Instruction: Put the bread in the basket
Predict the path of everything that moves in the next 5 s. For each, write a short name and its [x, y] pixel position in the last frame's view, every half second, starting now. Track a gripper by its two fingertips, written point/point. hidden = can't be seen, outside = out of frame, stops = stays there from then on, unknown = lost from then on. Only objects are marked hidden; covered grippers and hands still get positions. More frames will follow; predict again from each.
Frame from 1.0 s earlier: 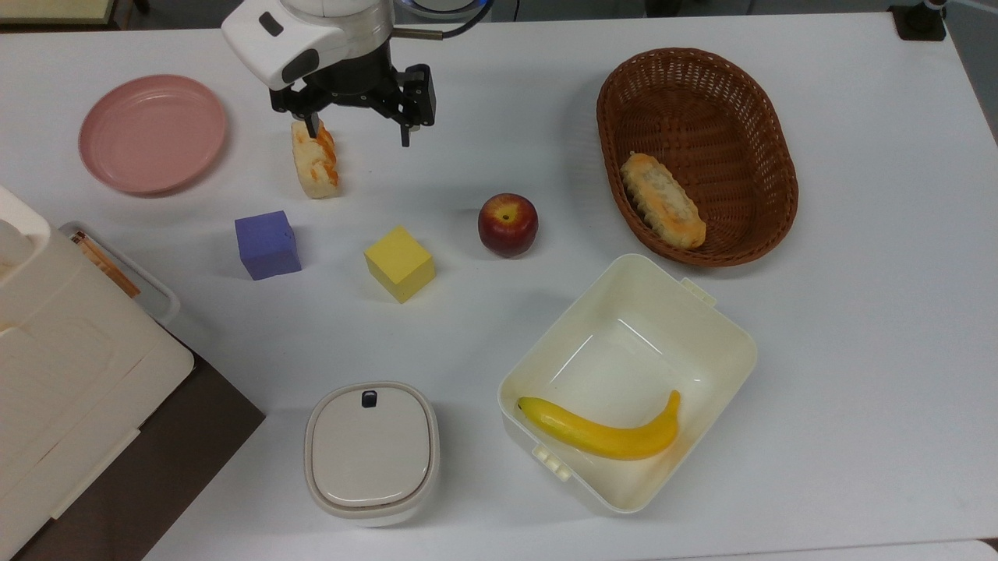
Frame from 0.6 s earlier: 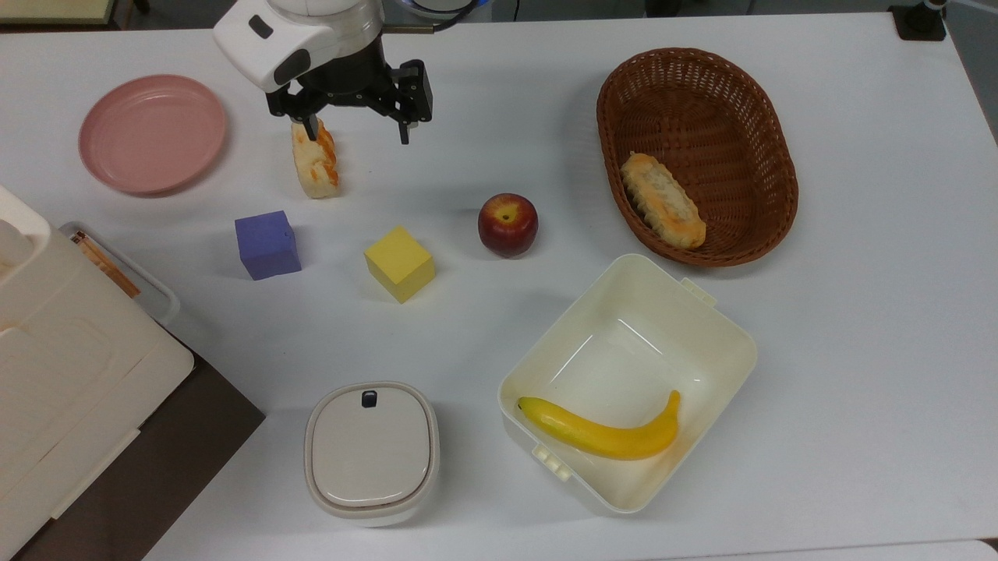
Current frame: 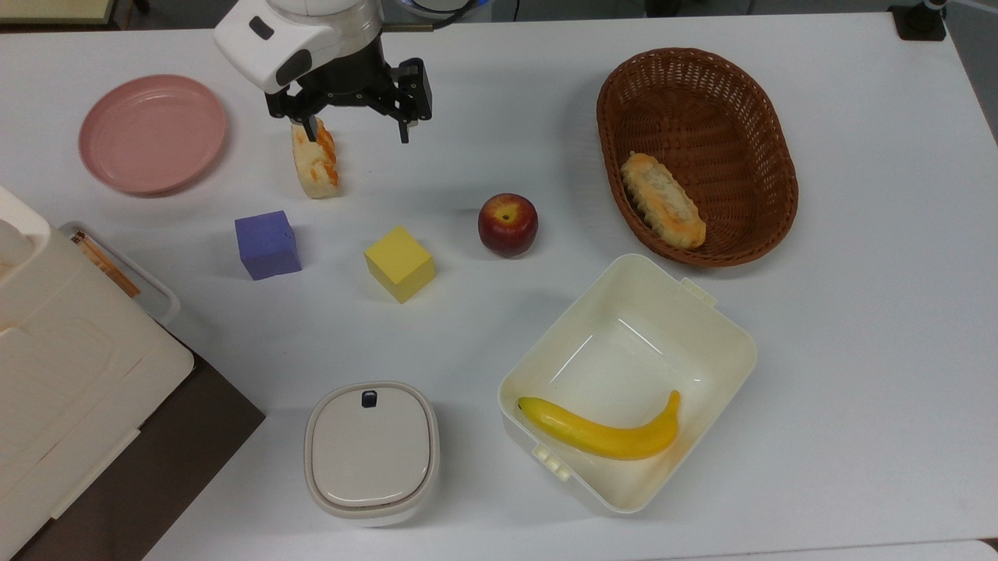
bread roll with orange glaze: [315, 157] [315, 157] [315, 157] [315, 157] [315, 157] [315, 157] [315, 157] [316, 155] [351, 148] [432, 135] [571, 112]
robot gripper: [312, 140]/[405, 142] [310, 140]/[403, 138] [300, 110]/[395, 107] [290, 80]/[380, 72] [244, 84]/[324, 73] [253, 134]/[327, 123] [271, 155]/[342, 144] [290, 160]/[345, 150] [329, 151]/[370, 143] [411, 137]/[453, 127] [551, 111]/[593, 101]

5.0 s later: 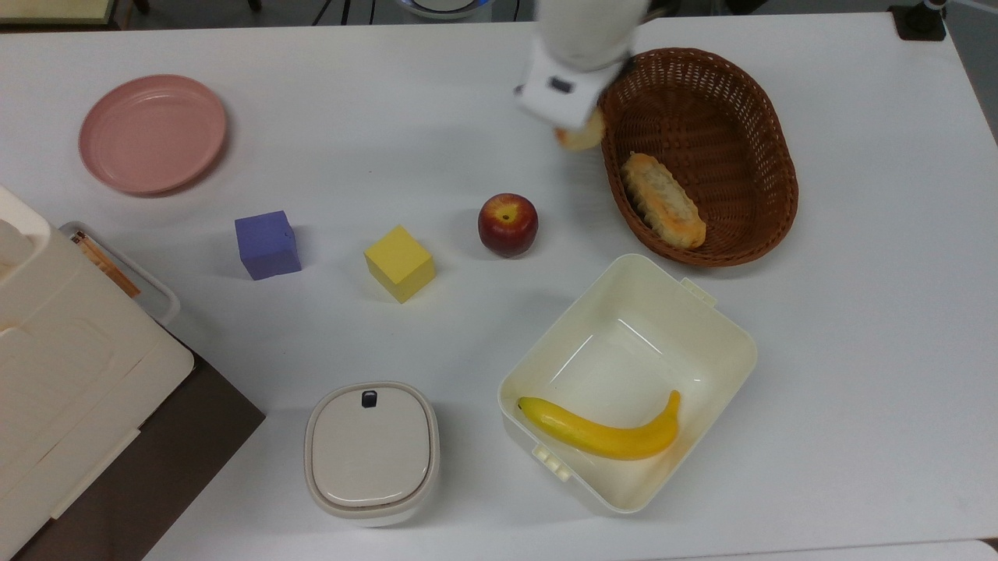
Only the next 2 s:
bread roll with orange glaze: [572, 112] [676, 126] [716, 126] stops
robot gripper: [552, 111]/[594, 101] [639, 109]/[719, 91] [602, 126]/[698, 102] [465, 146]/[555, 139] [334, 140]/[427, 142]

